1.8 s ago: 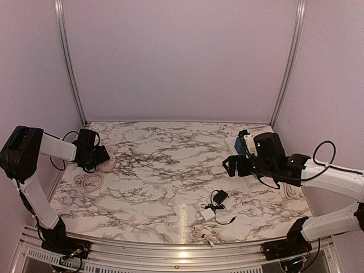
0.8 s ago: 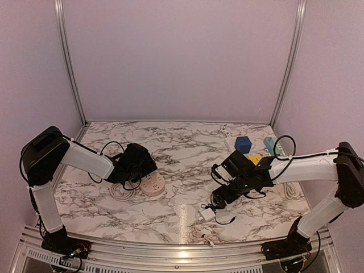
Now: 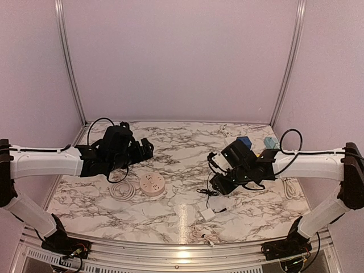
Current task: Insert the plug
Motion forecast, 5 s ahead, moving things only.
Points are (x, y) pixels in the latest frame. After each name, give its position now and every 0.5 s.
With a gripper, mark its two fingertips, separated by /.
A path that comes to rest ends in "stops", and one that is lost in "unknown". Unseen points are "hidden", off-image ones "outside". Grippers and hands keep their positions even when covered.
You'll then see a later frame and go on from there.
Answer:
black power adapter plug: (217, 182) (208, 165) (197, 147) (188, 142) (191, 140) (193, 140) (191, 144) (189, 148) (187, 145) (185, 140) (186, 140)
robot's left gripper: (132, 155)/(153, 147) (140, 154)/(161, 154) (141, 133)/(161, 138) (141, 130)/(160, 143) (160, 140)/(173, 167) (175, 142)/(193, 175) (178, 136)/(196, 170) (178, 136)/(194, 167) (170, 129)/(188, 160) (161, 122)/(182, 153) (162, 130)/(181, 163)
robot's right gripper: (214, 187)/(222, 180) (207, 171)/(214, 164) (193, 156)/(197, 148) (186, 153)/(189, 146) (193, 151)/(194, 146) (192, 150)/(193, 146) (191, 153)/(192, 150) (188, 156)/(189, 153) (186, 154)/(188, 151) (184, 148)/(186, 145) (184, 149)/(187, 146)

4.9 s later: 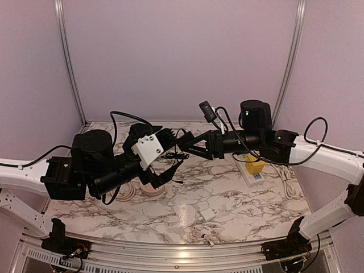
black power adapter plug: (185, 140) (187, 140) (188, 142) (189, 143) (188, 143) (178, 142) (163, 138) (160, 137) (167, 144) (175, 150) (179, 156)
robot's left gripper: (161, 128)/(181, 161) (165, 132)/(181, 163) (176, 134)/(188, 161) (184, 140)/(190, 154) (185, 140)/(191, 151) (170, 139)/(177, 149) (154, 138)/(162, 146) (155, 138)/(162, 145) (161, 144)/(168, 152) (170, 150)/(177, 159) (175, 155)/(181, 165)
robot's right gripper: (184, 148)/(186, 146) (185, 148)/(187, 145) (185, 148)/(188, 146) (186, 152)/(188, 149) (188, 151)/(190, 146) (205, 146)/(200, 145) (207, 149)/(198, 154) (207, 151)/(191, 160) (203, 138)/(196, 145) (189, 146)/(186, 155) (178, 144)/(176, 152)

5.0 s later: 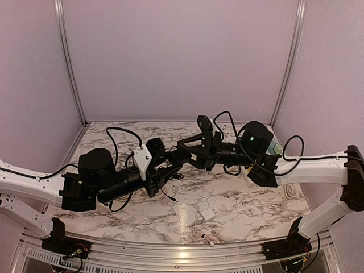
black power adapter plug: (180, 156) (179, 155) (174, 153) (176, 146) (179, 140) (181, 140) (182, 141) (184, 140) (184, 139) (186, 139) (188, 139)
robot's left gripper: (174, 155)/(181, 165) (173, 153)/(180, 163) (158, 138)/(179, 165) (135, 128)/(159, 149) (131, 134)/(156, 150) (130, 135)/(155, 149) (130, 134)/(155, 148) (130, 135)/(155, 147) (130, 136)/(155, 148) (130, 137)/(155, 149) (133, 139)/(158, 151)
robot's right gripper: (178, 144)/(176, 152) (178, 146)/(177, 150) (174, 144)/(173, 147) (175, 130)/(175, 132) (178, 133)/(180, 134) (179, 130)/(181, 131) (181, 130)/(183, 131) (182, 129)/(184, 130) (182, 129)/(184, 130) (183, 130)/(184, 130) (186, 130)/(188, 130)

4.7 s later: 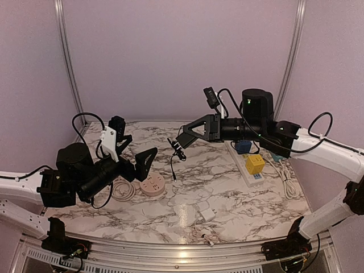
black power adapter plug: (187, 139) (189, 138) (189, 138) (189, 138) (189, 138) (189, 139) (189, 139) (187, 140) (183, 140) (177, 143) (173, 147)
robot's left gripper: (131, 137)/(156, 150) (134, 142)/(158, 154) (133, 146)/(157, 156) (131, 146)/(155, 154) (128, 147)/(151, 154) (128, 147)/(151, 154) (128, 146)/(151, 153) (128, 147)/(150, 153) (120, 152)/(139, 153) (119, 164)/(136, 161) (110, 155)/(127, 150)
robot's right gripper: (184, 129)/(186, 129) (187, 129)/(189, 129) (187, 128)/(189, 129) (188, 128)/(189, 129) (188, 128)/(189, 129) (187, 129)/(189, 129) (187, 129)/(189, 129) (186, 130)/(188, 130) (181, 131)/(183, 131) (173, 138)/(176, 138) (170, 140)/(173, 139)

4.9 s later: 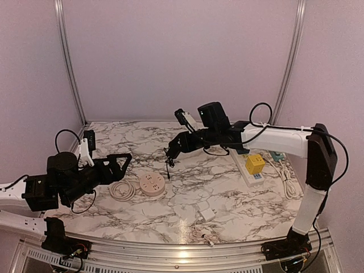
black power adapter plug: (173, 150) (173, 139) (174, 134) (175, 132) (175, 132) (171, 148) (167, 164) (164, 171) stops
robot's left gripper: (113, 160)/(130, 156) (107, 157)/(126, 155) (105, 150)/(126, 149) (101, 151)/(121, 149) (111, 160)/(133, 160) (122, 172)/(144, 172) (126, 176)/(146, 176) (129, 180)/(144, 178) stops
robot's right gripper: (171, 145)/(174, 144) (171, 132)/(174, 131) (170, 119)/(174, 118) (170, 118)/(173, 117) (173, 125)/(176, 123) (174, 148)/(177, 146) (163, 161)/(165, 159) (158, 170)/(160, 168) stops

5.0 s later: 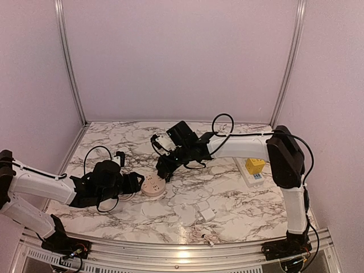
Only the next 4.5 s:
black power adapter plug: (163, 172) (161, 173) (161, 174) (161, 174) (161, 174) (161, 174) (160, 174) (158, 174) (156, 175) (153, 174)
robot's left gripper: (131, 180)/(143, 178) (129, 180)/(141, 178) (125, 177)/(137, 174) (119, 175)/(135, 172) (115, 173)/(134, 168) (115, 173)/(133, 168) (113, 174)/(131, 169) (111, 177)/(129, 170) (108, 178)/(125, 171) (106, 179)/(124, 172)
robot's right gripper: (158, 168)/(161, 166) (156, 169)/(159, 167) (156, 169)/(159, 167) (157, 169)/(160, 167) (157, 169)/(160, 167) (157, 169)/(160, 167) (155, 169)/(159, 167) (154, 171)/(157, 169) (152, 172)/(155, 170) (148, 173)/(152, 170)

